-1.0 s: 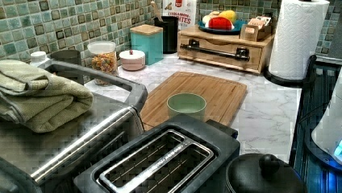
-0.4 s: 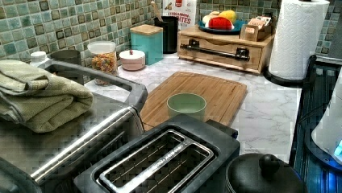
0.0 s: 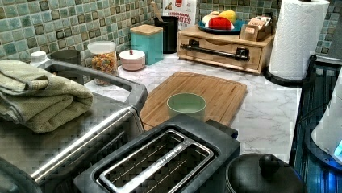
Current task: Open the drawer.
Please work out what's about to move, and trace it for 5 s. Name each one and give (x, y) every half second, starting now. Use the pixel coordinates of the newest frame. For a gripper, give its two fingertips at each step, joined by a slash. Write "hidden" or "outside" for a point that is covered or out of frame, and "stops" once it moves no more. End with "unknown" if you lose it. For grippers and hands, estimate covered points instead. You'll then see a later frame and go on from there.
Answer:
black robot gripper: outside outside (186, 17)/(203, 14) (188, 22)/(203, 19) (191, 31)/(203, 28) (193, 44)/(205, 38) (193, 46)/(204, 37) (192, 47)/(203, 37) (194, 51)/(206, 43) (201, 57)/(213, 50) (197, 58)/(211, 51)

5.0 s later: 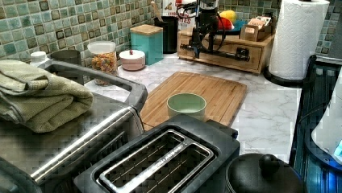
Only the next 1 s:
black robot gripper: (197, 58)/(211, 51) (198, 62)/(211, 55) (198, 66)/(212, 58)

